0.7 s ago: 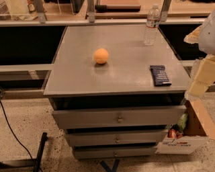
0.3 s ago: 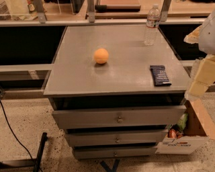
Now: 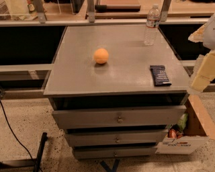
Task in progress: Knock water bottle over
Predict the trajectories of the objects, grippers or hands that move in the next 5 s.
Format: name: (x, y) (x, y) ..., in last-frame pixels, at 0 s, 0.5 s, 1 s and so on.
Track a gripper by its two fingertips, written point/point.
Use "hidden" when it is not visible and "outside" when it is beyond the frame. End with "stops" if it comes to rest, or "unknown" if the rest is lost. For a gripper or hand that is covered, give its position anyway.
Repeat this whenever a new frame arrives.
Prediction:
robot gripper with yellow fingers: (192, 92)/(189, 39) (192, 74)/(195, 28) (184, 58)/(195, 18) (175, 48)/(191, 11) (170, 47)/(187, 13) (163, 45)/(182, 14) (156, 42)/(177, 14) (151, 39)/(173, 13) (147, 37)/(169, 12) (143, 34)/(165, 12) (139, 32)/(163, 12)

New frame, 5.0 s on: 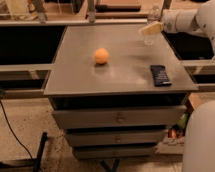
clear plastic water bottle: (152, 26) (152, 26) (152, 26) (153, 25) (152, 22) (151, 20) (152, 22) (155, 34) (158, 40) (158, 46) (153, 57)
robot gripper with yellow fingers: (139, 32)/(163, 12) (137, 33)/(161, 13) (138, 31)/(157, 16) (144, 27)/(153, 20) (145, 24)/(151, 19) (145, 22)/(150, 17) (145, 27)/(150, 20) (150, 40)/(153, 31) (153, 47)/(155, 37) (154, 55)/(154, 39) (150, 71)/(147, 40)

